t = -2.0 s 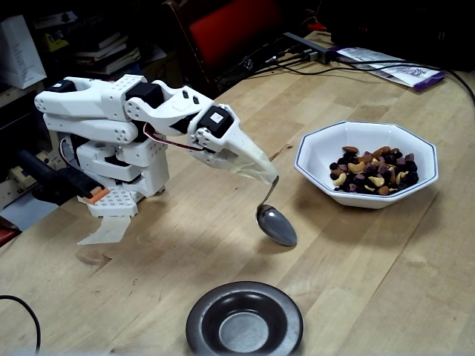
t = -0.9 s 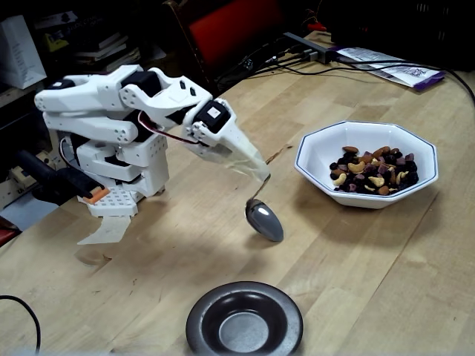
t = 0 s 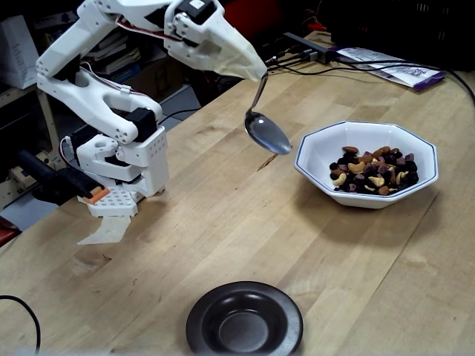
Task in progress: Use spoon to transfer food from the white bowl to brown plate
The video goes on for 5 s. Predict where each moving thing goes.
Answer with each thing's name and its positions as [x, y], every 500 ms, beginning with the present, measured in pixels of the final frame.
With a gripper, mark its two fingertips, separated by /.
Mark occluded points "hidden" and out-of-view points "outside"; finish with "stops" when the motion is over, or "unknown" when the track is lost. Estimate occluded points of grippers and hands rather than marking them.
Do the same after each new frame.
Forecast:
metal spoon: [265, 126] [269, 123] [274, 120] [291, 114] [319, 119] [312, 150] [348, 148] [340, 160] [353, 163] [367, 167] [378, 169]
dark raisin: [361, 184] [361, 184] [361, 184] [361, 184] [361, 184] [361, 184] [361, 184] [361, 184] [370, 184] [379, 185] [386, 185]
dark raisin: [367, 181] [367, 181] [367, 181] [367, 181] [367, 181] [367, 181] [367, 181] [367, 181] [375, 181] [383, 181] [389, 182]
gripper: [263, 78]/[263, 77] [279, 63]/[279, 62] [295, 66]/[296, 65] [319, 62]/[320, 61] [341, 74]/[341, 73] [341, 112]/[342, 111] [372, 108]/[373, 108] [370, 123]/[371, 122] [388, 131]/[389, 130] [407, 126]/[407, 125] [387, 139]/[388, 139]

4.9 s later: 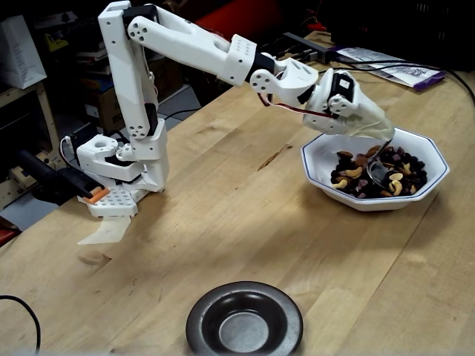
metal spoon: [378, 169] [377, 169] [375, 168] [381, 161] [376, 169] [360, 190] [344, 212] [312, 220] [277, 229] [250, 260] [245, 266]
dark raisin: [386, 185] [388, 185] [390, 185] [398, 177] [394, 186] [377, 211] [360, 237] [327, 246] [290, 257] [258, 290] [252, 297]
dark raisin: [389, 182] [391, 182] [393, 182] [402, 173] [399, 182] [384, 208] [369, 233] [336, 243] [300, 254] [268, 288] [262, 295]
gripper: [390, 142]/[391, 142] [379, 139]/[379, 138] [374, 131]/[375, 130] [381, 112]/[381, 111] [379, 77]/[379, 76] [365, 79]/[364, 78] [327, 144]/[326, 143] [282, 114]/[281, 113] [241, 166]/[240, 165] [219, 204]/[218, 203] [219, 210]/[218, 210]

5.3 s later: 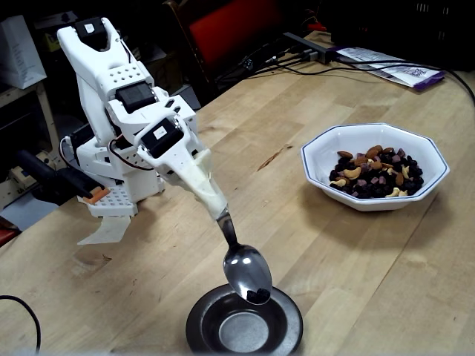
metal spoon: [245, 266] [245, 269] [245, 269] [239, 259] [240, 213] [241, 166] [241, 157] [238, 161] [240, 173] [249, 177] [256, 175]
dark raisin: [252, 297] [245, 321] [238, 340] stops
dark raisin: [263, 295] [258, 324] [254, 347] stops
gripper: [219, 210]/[218, 210] [219, 233]/[218, 233] [218, 244]/[217, 244] [218, 212]/[217, 212] [222, 113]/[221, 112] [234, 110]/[234, 109] [235, 115]/[235, 114] [246, 109]/[246, 108] [247, 134]/[248, 133] [244, 144]/[244, 144] [251, 118]/[251, 118]

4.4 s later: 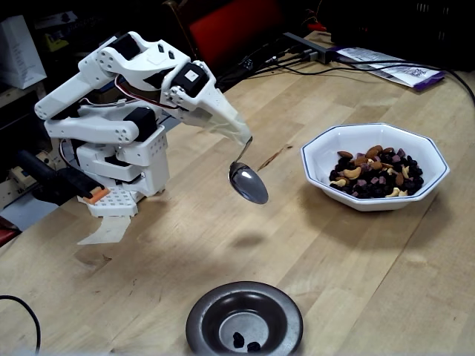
metal spoon: [247, 178] [255, 175] [263, 172] stops
gripper: [247, 142]/[247, 141] [250, 124]/[250, 123] [254, 125]/[254, 124] stops

